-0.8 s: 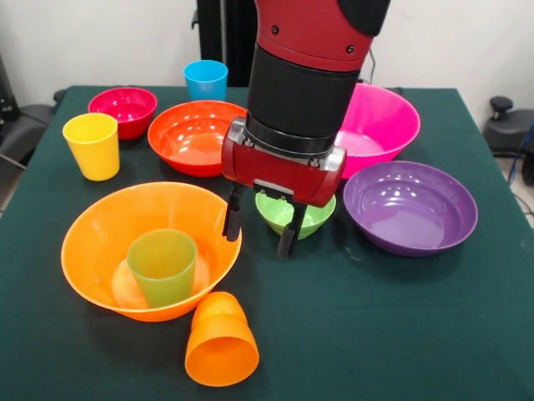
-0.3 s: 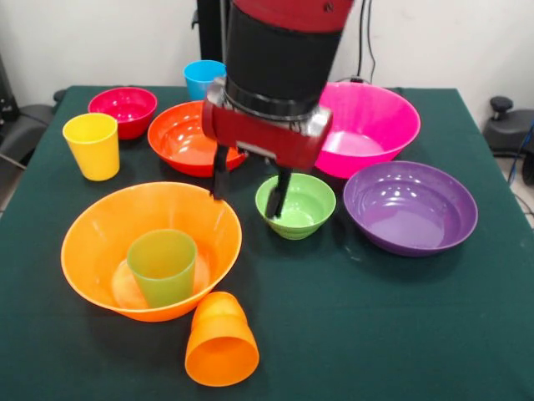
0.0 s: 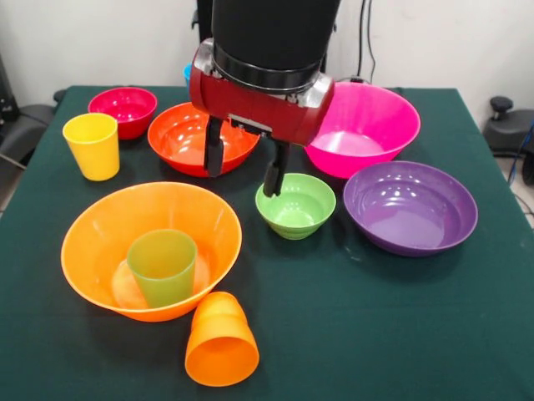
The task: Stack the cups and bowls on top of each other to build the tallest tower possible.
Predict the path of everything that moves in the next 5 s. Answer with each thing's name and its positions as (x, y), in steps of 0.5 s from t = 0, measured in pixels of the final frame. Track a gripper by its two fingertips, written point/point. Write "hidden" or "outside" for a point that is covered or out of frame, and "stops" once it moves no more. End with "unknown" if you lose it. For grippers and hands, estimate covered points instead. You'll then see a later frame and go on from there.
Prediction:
gripper: (264, 195)/(221, 179) (287, 253)/(236, 237) (320, 319)/(271, 305) (326, 365)/(282, 353) (319, 399)/(277, 388) outside outside outside (296, 399)/(258, 388) (295, 386)/(257, 374) (292, 352)/(256, 340)

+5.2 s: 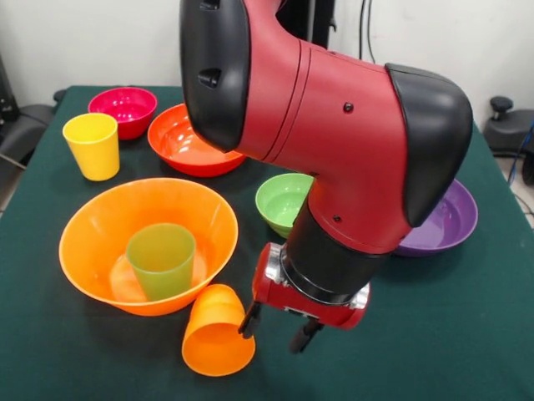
orange cup: (219, 332) (209, 312) (210, 292) (210, 291) (209, 290) (206, 289) (200, 296) (195, 304) (194, 304) (194, 300) (199, 282)
large orange bowl: (149, 246) (145, 239) (141, 226) (141, 226) (141, 225) (139, 224) (138, 223) (137, 222) (137, 222) (137, 221) (136, 215)
green cup: (162, 262) (161, 254) (159, 237) (159, 237) (158, 236) (156, 235) (154, 234) (153, 234) (153, 234) (153, 232) (153, 226)
gripper: (291, 351)/(255, 339) (272, 352)/(236, 340) (254, 354)/(221, 343) (255, 355)/(221, 343) (255, 350)/(222, 338) (256, 346)/(223, 334) (241, 339)/(206, 327) (191, 333)/(155, 320) (180, 331)/(144, 319) (214, 321)/(181, 310) (230, 286)/(199, 277)

